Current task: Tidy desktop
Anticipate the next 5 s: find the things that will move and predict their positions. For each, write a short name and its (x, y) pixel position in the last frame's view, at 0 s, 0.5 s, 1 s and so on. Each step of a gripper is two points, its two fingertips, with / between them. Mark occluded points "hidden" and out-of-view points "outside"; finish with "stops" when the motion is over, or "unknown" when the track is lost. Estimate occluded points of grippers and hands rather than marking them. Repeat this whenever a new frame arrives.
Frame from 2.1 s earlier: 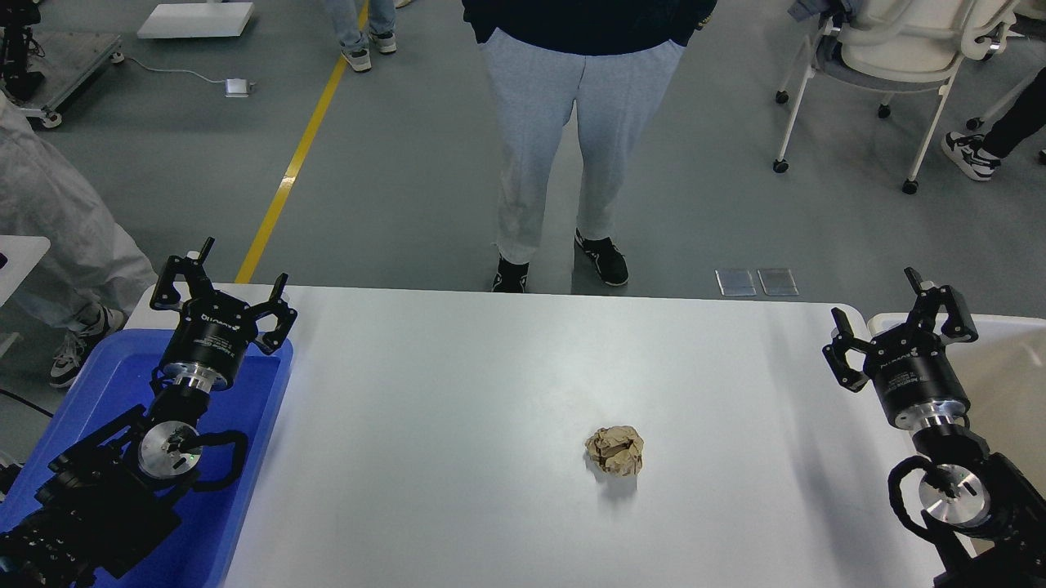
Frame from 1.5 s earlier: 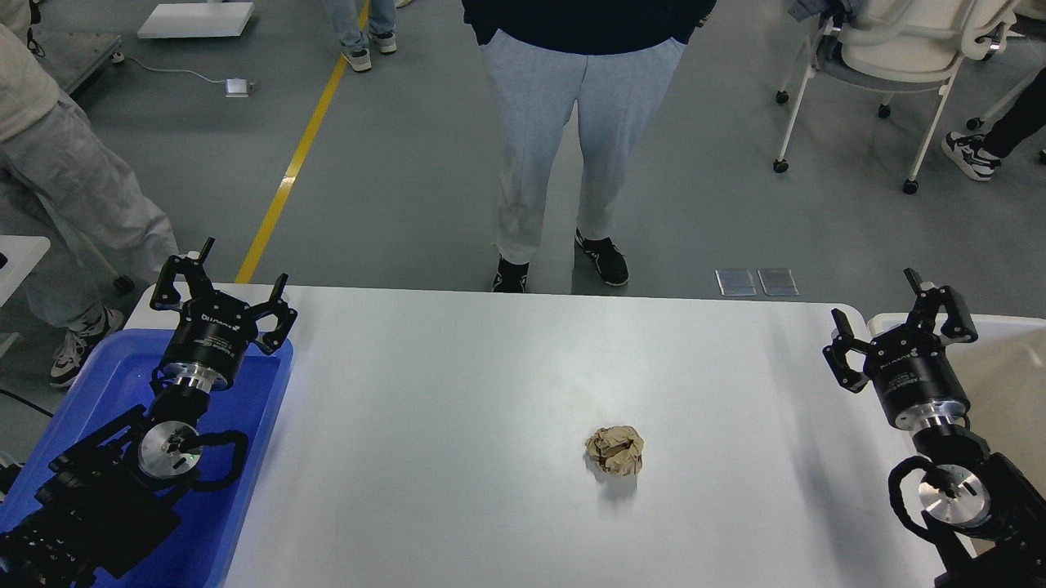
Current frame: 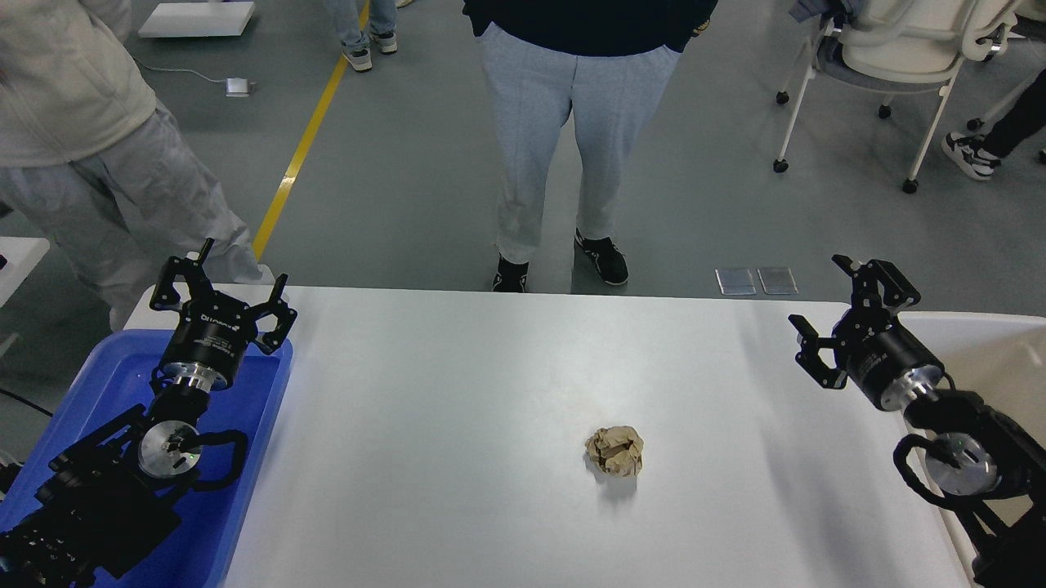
crumpled brown paper ball: (615, 451) (615, 451) (615, 451) (615, 451) (615, 451) (615, 451) (615, 447) (618, 433) (633, 401) (676, 343) (740, 270)
robot's right gripper: (850, 255)/(806, 306) (772, 262)/(774, 315) (699, 313)/(741, 344) (644, 373)/(697, 379) (591, 413)/(643, 398) (577, 437)/(628, 417) (582, 444)/(625, 427) (607, 434)/(607, 434) (618, 401)/(618, 401) (666, 335)/(666, 335) (722, 267)/(722, 267)

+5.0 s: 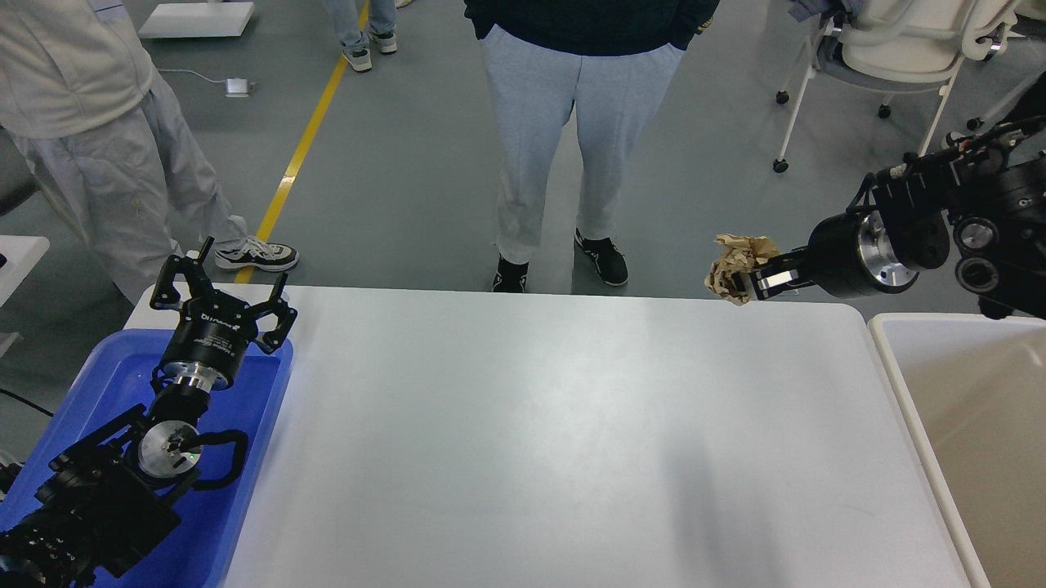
crumpled brown paper ball: (740, 269) (829, 258) (907, 289) (984, 331) (1041, 384) (1043, 446) (1042, 457) (1043, 461) hidden hidden hidden
robot's right gripper: (723, 267)/(723, 267) (810, 255)/(810, 255) (933, 265)/(933, 265) (999, 322)/(999, 322) outside outside outside outside outside outside/(1016, 428) (999, 288)/(938, 331)

